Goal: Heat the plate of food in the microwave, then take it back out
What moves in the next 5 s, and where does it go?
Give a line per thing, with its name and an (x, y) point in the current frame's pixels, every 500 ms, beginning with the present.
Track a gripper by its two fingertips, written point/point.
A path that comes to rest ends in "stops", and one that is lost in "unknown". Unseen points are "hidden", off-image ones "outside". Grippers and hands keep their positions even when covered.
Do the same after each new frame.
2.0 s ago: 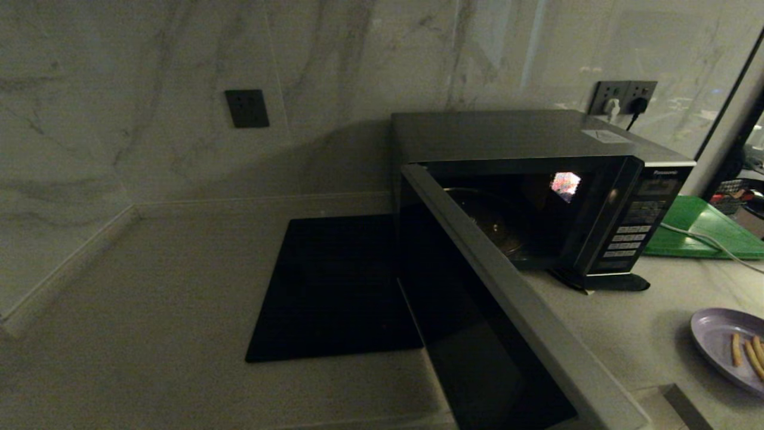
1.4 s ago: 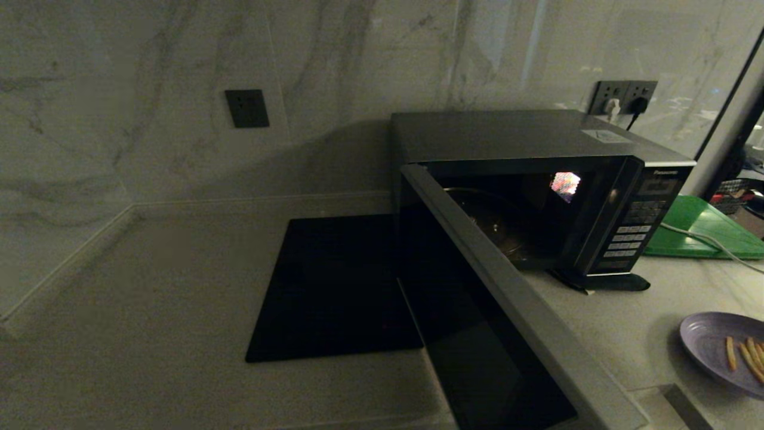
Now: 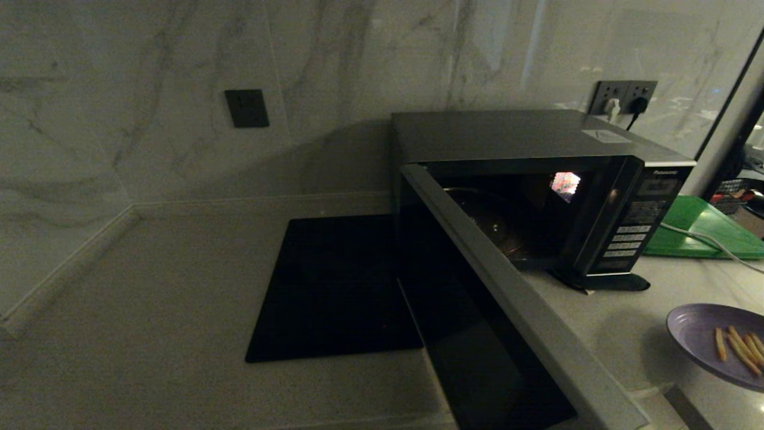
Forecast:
purple plate of fries: (731, 349) (718, 341) (692, 346) (639, 320) (586, 294) (545, 266) (508, 238) (495, 220) (489, 225) (484, 230) (483, 231)
robot's right gripper: outside outside outside (719, 360)/(720, 362) (655, 318)/(657, 319) (599, 292)/(600, 293) (557, 258)/(558, 259) (542, 234)/(543, 235) (535, 241)/(536, 242) (530, 248)/(531, 249) (529, 249)/(530, 249)

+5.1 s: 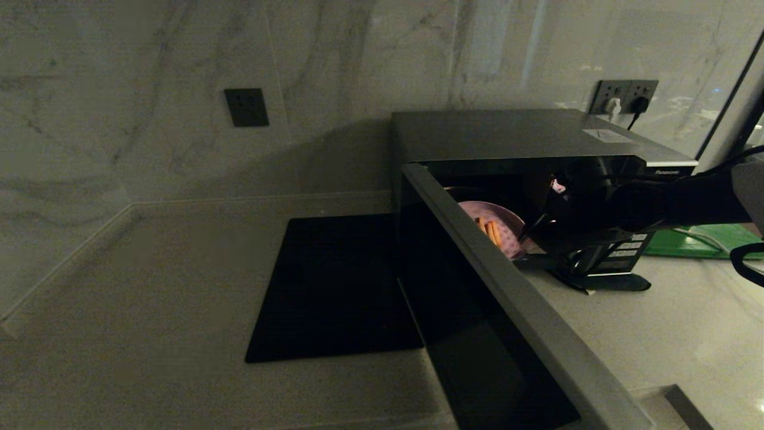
robot's right gripper: (529, 248)/(530, 249) (521, 241)/(539, 256) (523, 231)/(551, 255) (570, 234)/(609, 263) (704, 270)/(706, 271) (762, 230)/(763, 230) outside (698, 118)/(697, 121) (565, 271)/(566, 272) (554, 320)/(555, 320) (542, 371)/(543, 371)

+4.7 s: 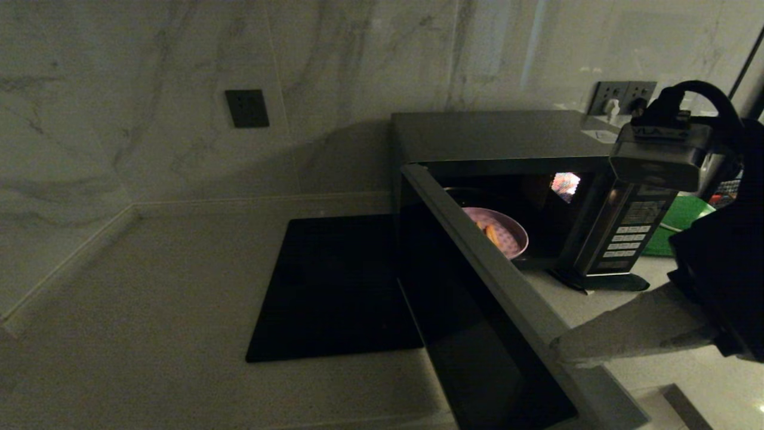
black and silver microwave door: (493, 325) (496, 325) (512, 321) (536, 311) (546, 303) (550, 295) (554, 284) (555, 273) (550, 260) (545, 253) (537, 244)
robot's right gripper: (550, 347)/(551, 348) (539, 384)/(541, 383) (549, 377)/(551, 377) (569, 343)/(571, 343) (589, 311)/(591, 312) (608, 292)/(610, 293) (634, 279)/(636, 280) (655, 266)/(657, 267) (631, 248)/(633, 248) (614, 238)/(616, 239) (609, 232)/(610, 233)

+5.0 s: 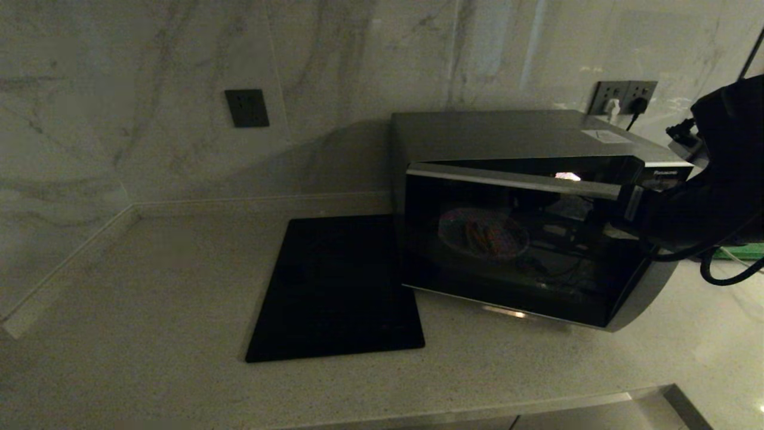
black and silver microwave door: (537, 244) (533, 238) (528, 233) (525, 230) (522, 227) stops
robot's right gripper: (609, 232)/(610, 233) (599, 218)/(601, 219) (594, 211)/(595, 211) (591, 208)/(592, 208) (583, 202)/(584, 203) (579, 201)/(580, 202) (583, 204)/(585, 204) (633, 211)/(634, 212) (703, 262)/(704, 263) (714, 255)/(715, 256) (671, 264)/(671, 265)

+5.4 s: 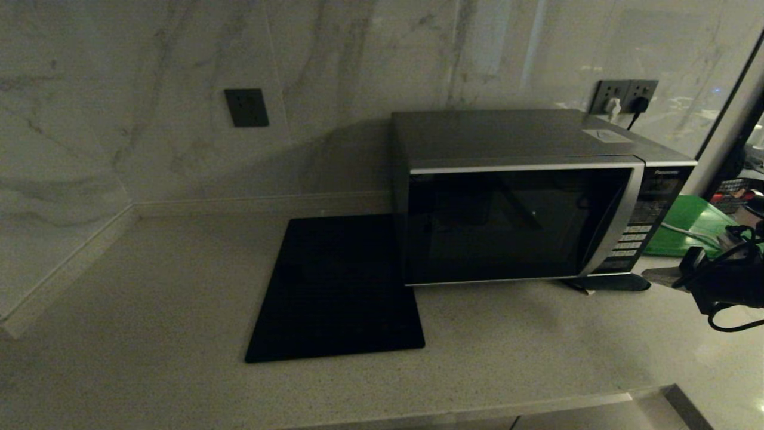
robot's right gripper: (645, 275)/(645, 276) (634, 271)/(635, 272) (624, 267)/(625, 268) (620, 265)/(620, 266) (630, 263)/(630, 264) (684, 271)/(685, 272) outside outside outside outside outside

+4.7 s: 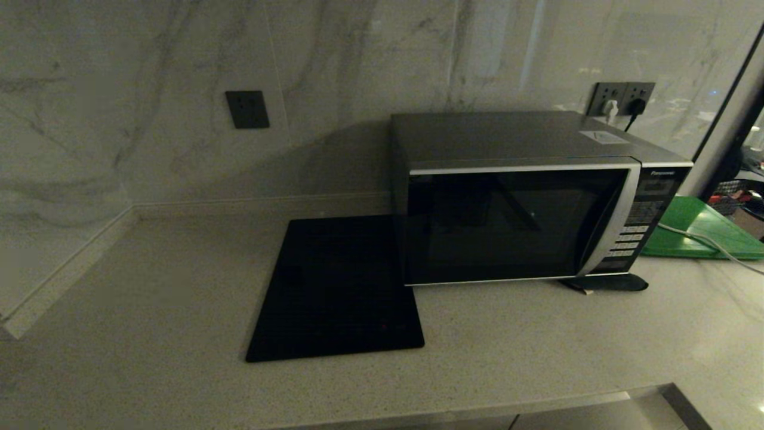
robot's right gripper: outside outside outside outside outside outside outside outside outside (685, 315)/(685, 314) outside

